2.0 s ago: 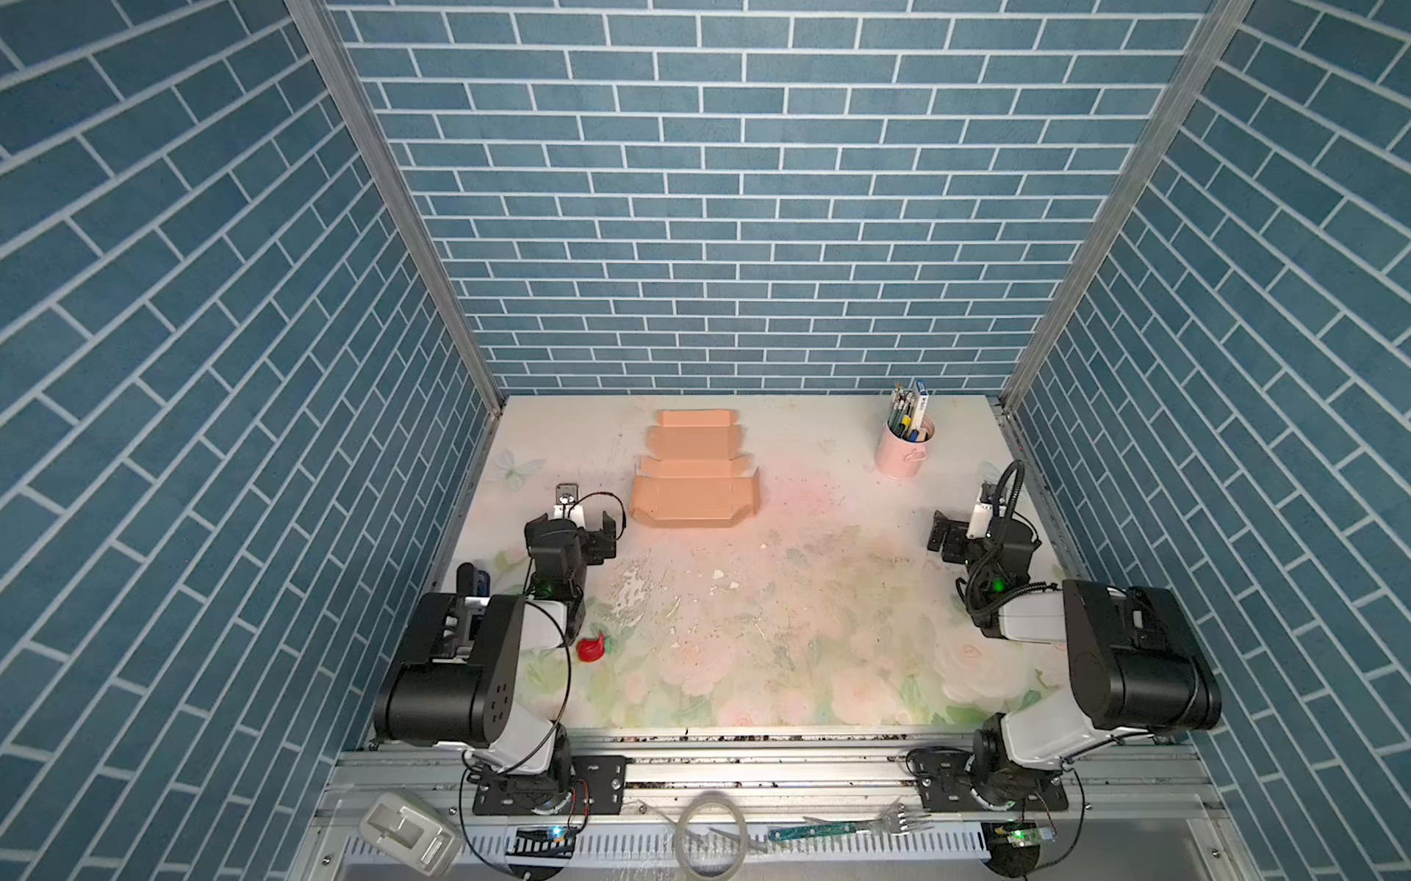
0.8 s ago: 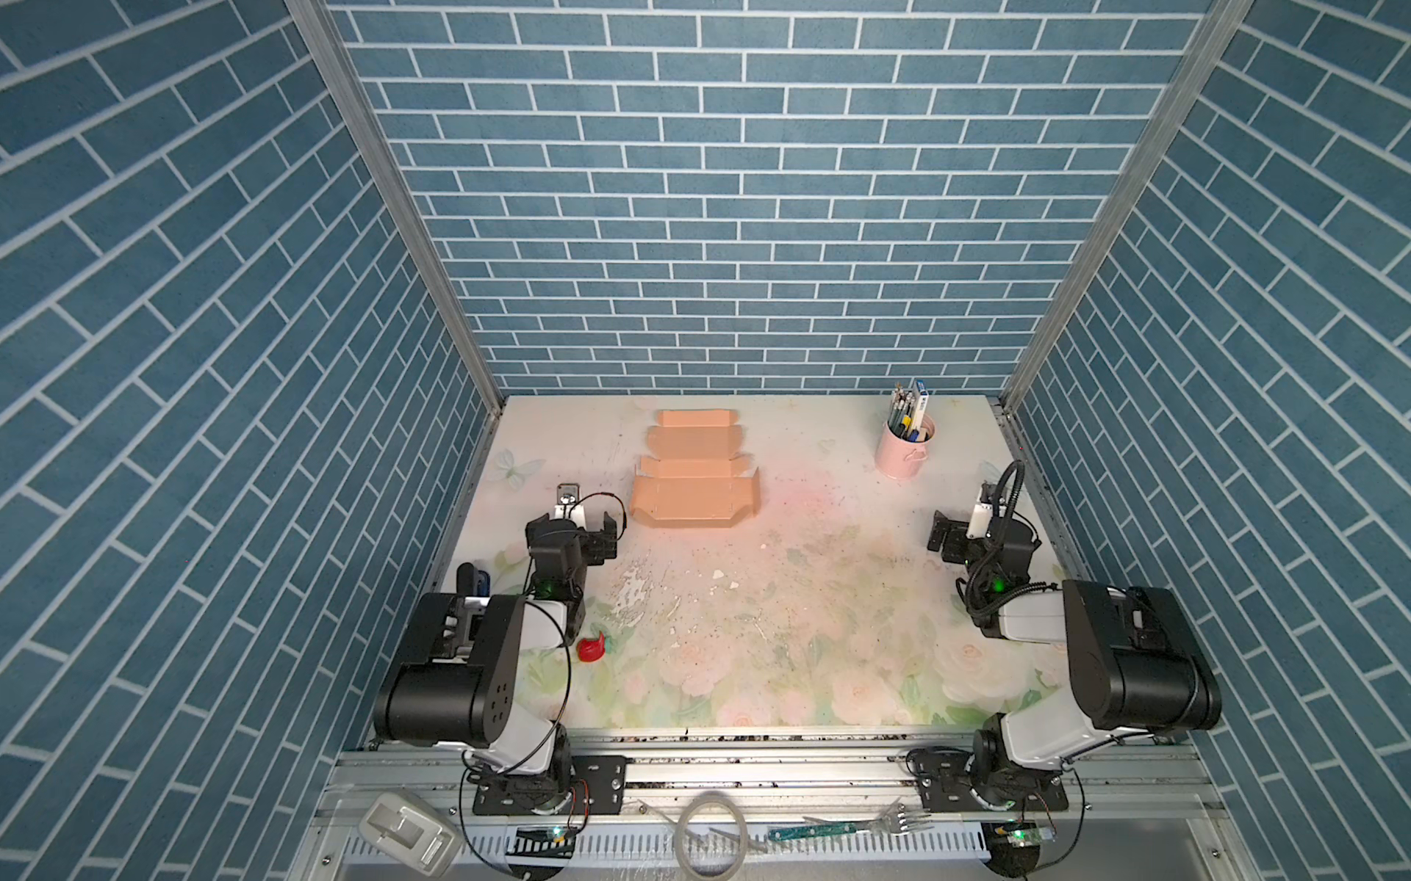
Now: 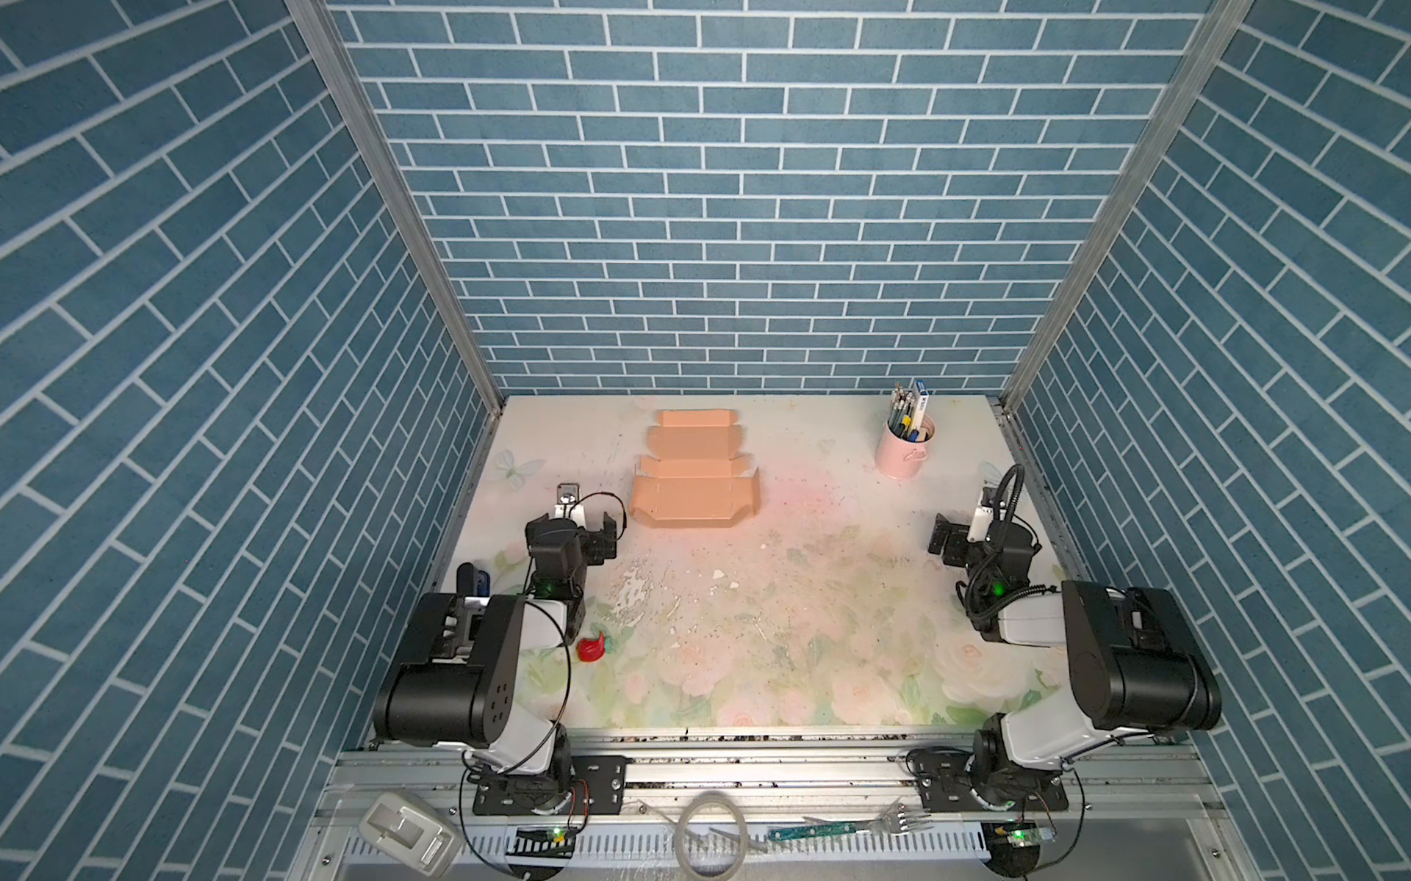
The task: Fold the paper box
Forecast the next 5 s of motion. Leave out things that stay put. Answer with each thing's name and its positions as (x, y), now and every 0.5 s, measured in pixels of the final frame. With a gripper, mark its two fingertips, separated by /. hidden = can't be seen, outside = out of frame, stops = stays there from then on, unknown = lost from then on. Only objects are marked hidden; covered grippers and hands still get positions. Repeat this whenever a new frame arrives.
salmon paper box: (697, 471) (697, 471) (697, 471) (697, 471) (697, 471) (697, 471) (697, 471) (697, 471) (706, 468) (713, 470) (750, 515)
robot's left gripper: (552, 516)/(604, 515) (526, 476)/(583, 466) (528, 472)/(583, 455) (549, 488)/(602, 474) (570, 503)/(618, 481) (628, 563)/(656, 527) (668, 543)/(679, 518) (673, 538)/(680, 517) (677, 521)/(677, 520) (668, 500)/(669, 500) (693, 524)/(693, 524)
robot's right gripper: (941, 517)/(993, 525) (943, 518)/(995, 526) (945, 502)/(999, 509) (894, 492)/(943, 492) (812, 521)/(852, 515) (809, 525)/(847, 523) (806, 531)/(843, 529) (806, 530)/(844, 529) (804, 523)/(842, 522) (823, 508)/(862, 508) (846, 505)/(886, 506)

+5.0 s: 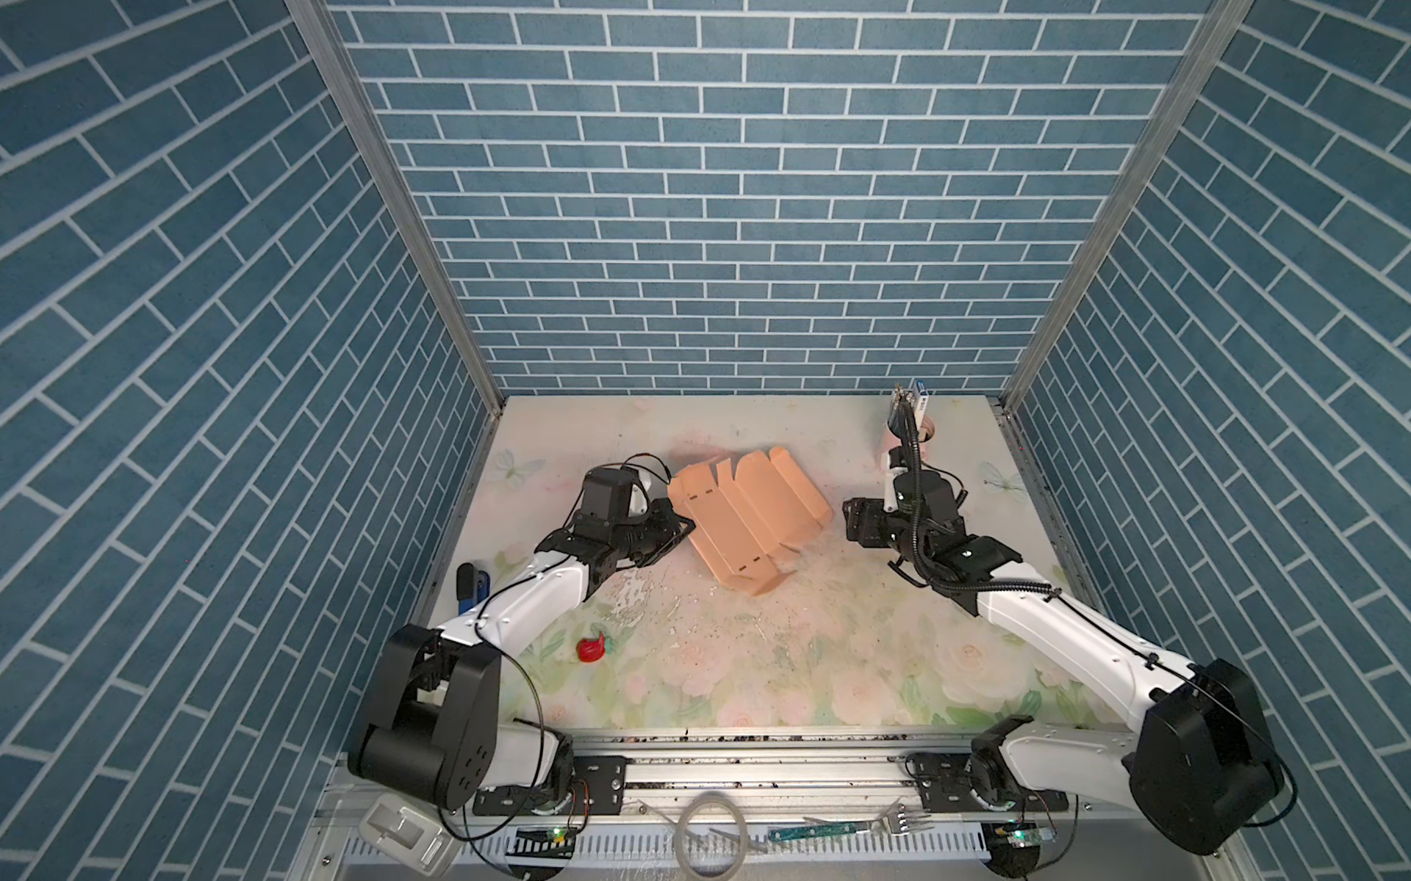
salmon paper box: (750, 515) (769, 549) (777, 567) (775, 569) (770, 572) (775, 567) (780, 561) (781, 559) (785, 557) (786, 557) (773, 549)
robot's left gripper: (693, 524)/(693, 524) (712, 556)/(712, 556) (706, 555)/(707, 555) (700, 555)/(700, 555) (685, 552)/(705, 546) (669, 564)/(694, 552) (685, 563)/(703, 552) (703, 556)/(712, 553) (712, 554)/(718, 552) (716, 552)/(716, 552) (705, 534)/(706, 534)
robot's right gripper: (846, 505)/(886, 506) (838, 524)/(875, 524) (840, 543)/(874, 545) (836, 556)/(853, 558) (843, 555)/(844, 555) (856, 555)/(857, 555) (862, 561)/(862, 561) (862, 560)/(862, 560) (862, 555)/(862, 555) (862, 554)/(862, 554) (855, 563)/(870, 570)

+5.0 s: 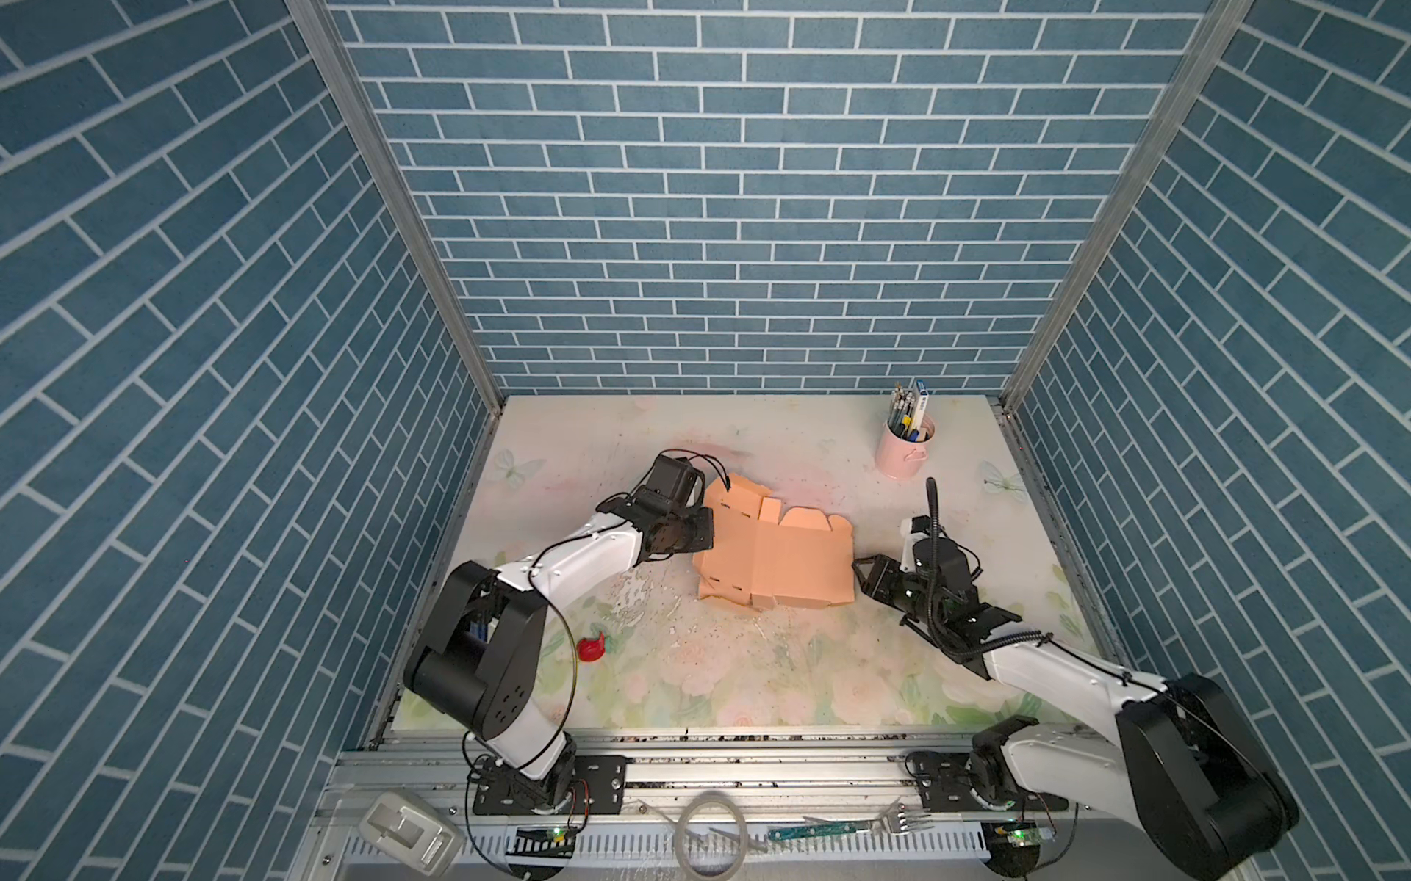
salmon paper box: (772, 548) (774, 568) (800, 579) (812, 577) (811, 579) (811, 579) (811, 579) (811, 579) (814, 579) (816, 572) (793, 586)
robot's left gripper: (704, 534)/(705, 533) (714, 535)/(714, 535) (749, 529)/(749, 529) (765, 522)/(766, 523) (723, 493)/(755, 498) (693, 555)/(723, 544) (712, 553)/(732, 542) (717, 555)/(732, 546) (728, 556)/(732, 554) (738, 533)/(738, 533) (721, 533)/(721, 533)
robot's right gripper: (856, 563)/(873, 571) (841, 533)/(864, 531) (811, 509)/(832, 501) (837, 504)/(859, 498) (851, 508)/(874, 505) (850, 517)/(872, 514) (852, 525)/(873, 523) stops

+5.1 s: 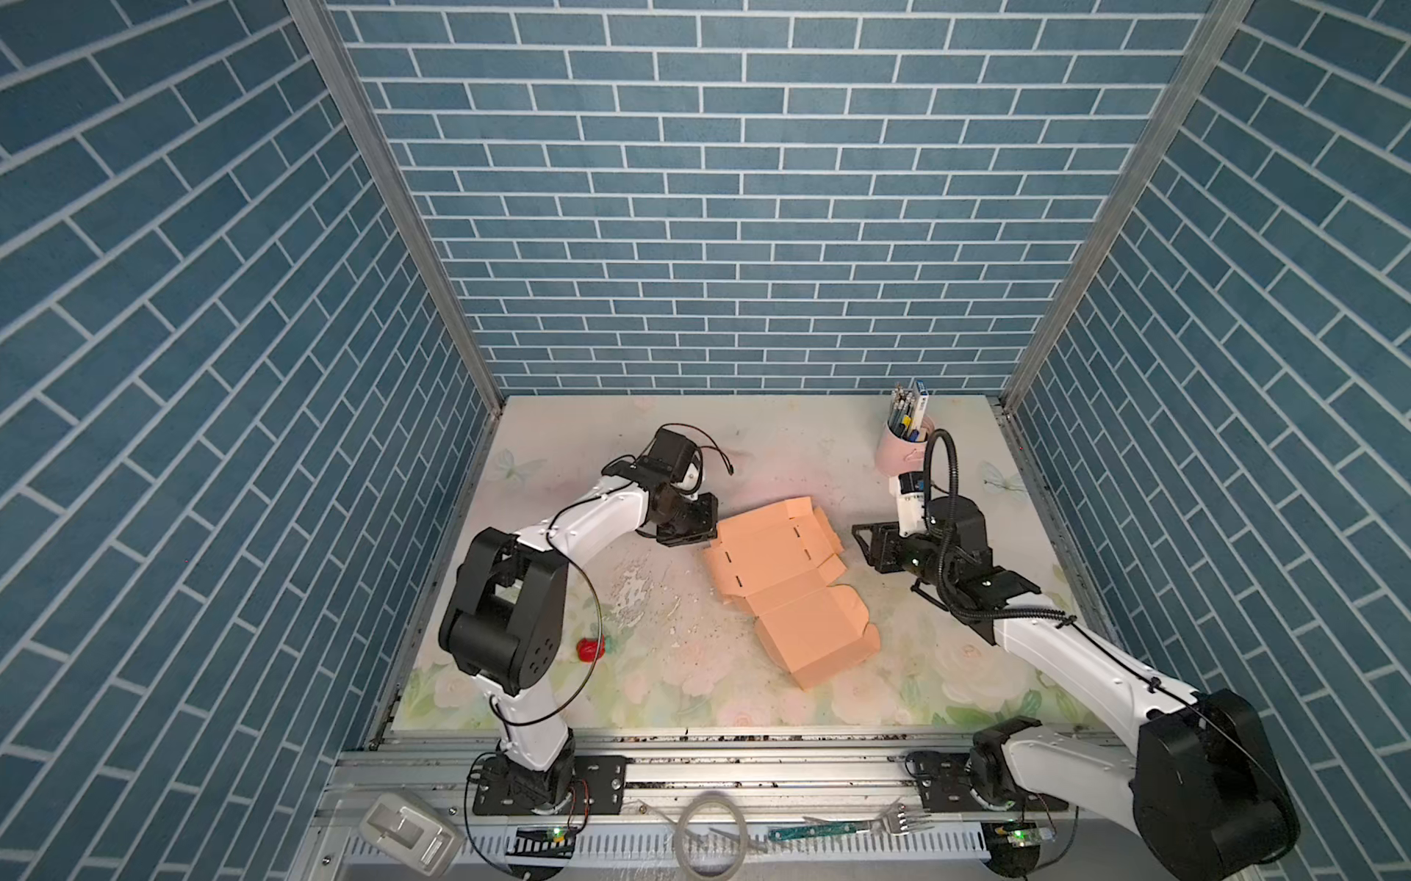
robot's left gripper: (716, 534)/(716, 534) (711, 534)/(712, 534) (723, 504)/(723, 504) (721, 506)/(727, 506) (693, 495)/(723, 489) (696, 518)/(722, 510) (714, 516)/(731, 511) (735, 510)/(735, 510) stops
robot's right gripper: (854, 529)/(875, 528) (853, 527)/(873, 526) (840, 527)/(860, 526) (836, 512)/(856, 509) (833, 509)/(854, 506) (830, 507)/(850, 504) (830, 512)/(850, 509) (822, 507)/(841, 507) (804, 505)/(821, 510) (811, 504)/(830, 512) (802, 493)/(820, 500)

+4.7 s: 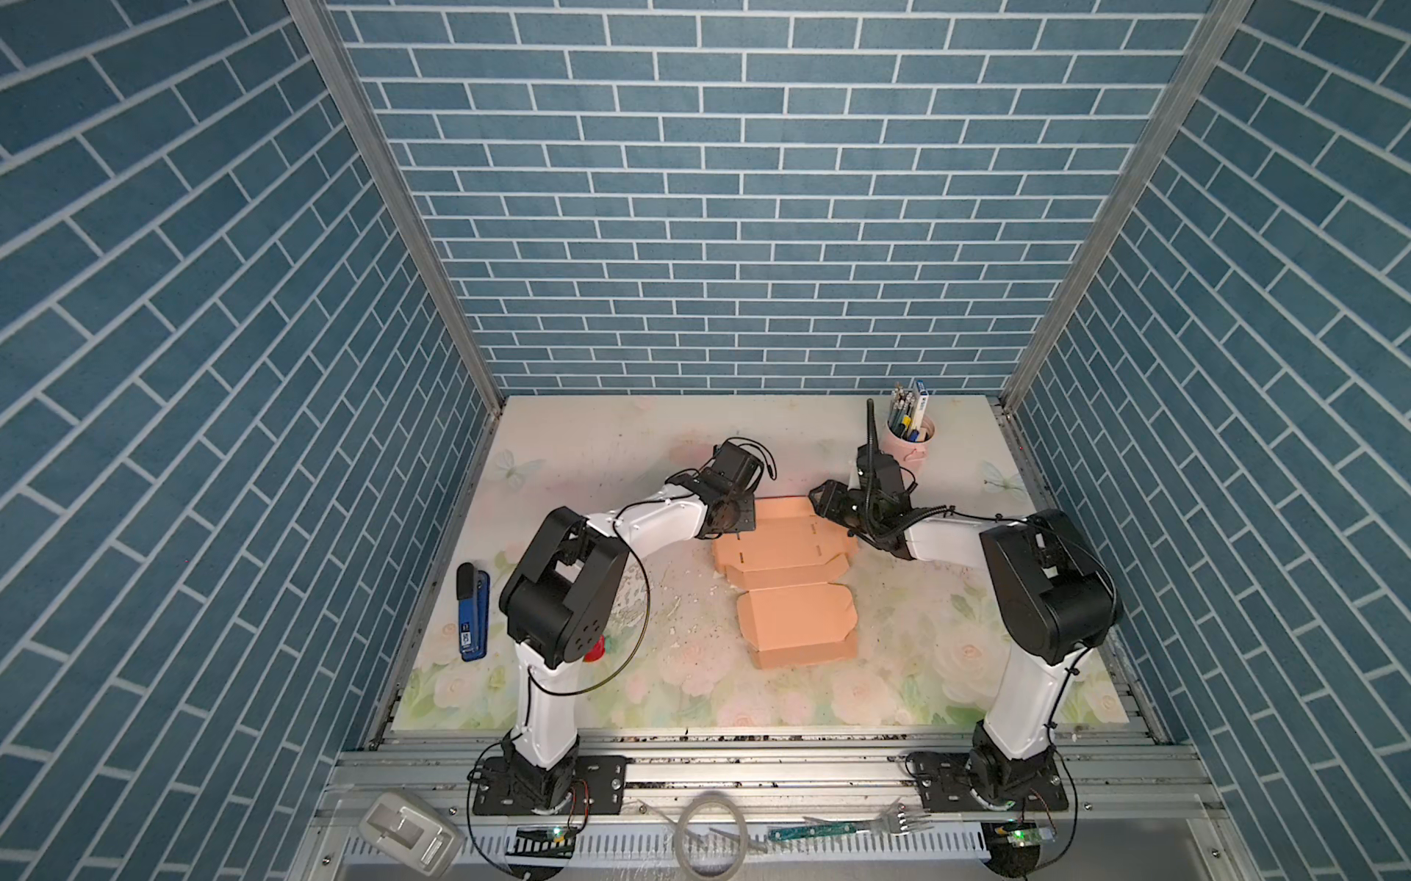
salmon paper box: (789, 577) (785, 579) (782, 581) (778, 583) (779, 586) (784, 592) (780, 596) (767, 596) stops
robot's left gripper: (734, 515)/(734, 515) (734, 515)/(734, 515) (734, 516)/(734, 516) (733, 515)/(733, 515) (744, 513)/(744, 513) (754, 512)/(754, 512) (760, 511)/(760, 511) (756, 513)/(756, 513) (742, 500)/(763, 507) (689, 496)/(716, 497) (678, 533)/(704, 534)
robot's right gripper: (810, 494)/(828, 502) (788, 498)/(806, 504) (782, 501)/(800, 505) (795, 492)/(817, 493) (805, 495)/(826, 484) (799, 511)/(817, 497) (794, 519)/(806, 506) (798, 527)/(804, 520) (801, 521)/(801, 520) (798, 532)/(799, 531) (796, 532)/(796, 531)

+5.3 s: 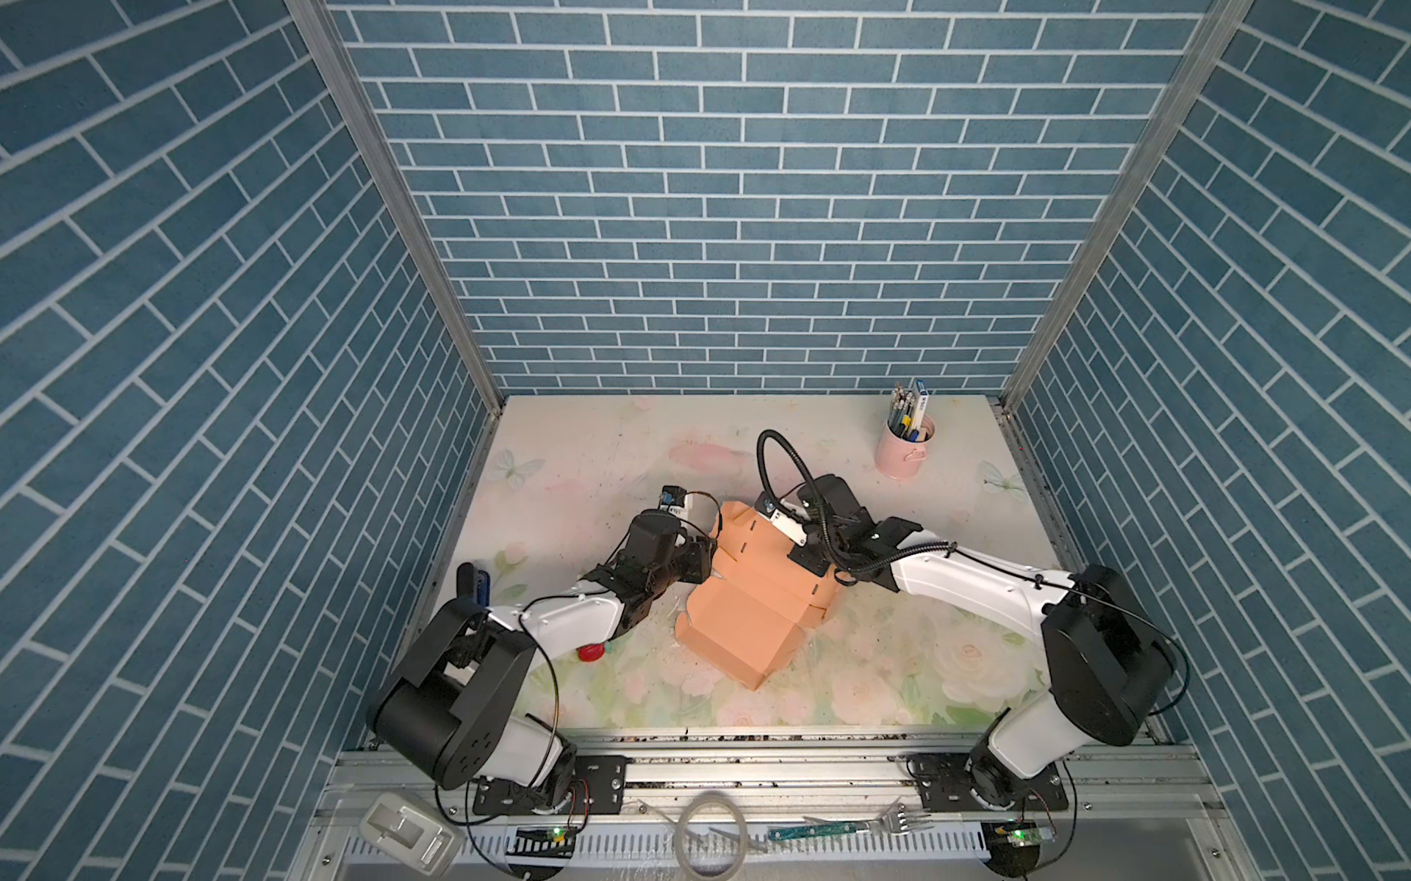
robot's left gripper: (691, 540)/(715, 543) (709, 536)/(722, 539) (722, 528)/(722, 528) (721, 530)/(721, 530) (715, 558)/(715, 558) (718, 568)/(718, 568) (704, 568)/(722, 574) (668, 555)/(693, 559) (680, 555)/(706, 559) (710, 552)/(733, 561) (716, 559)/(736, 568)

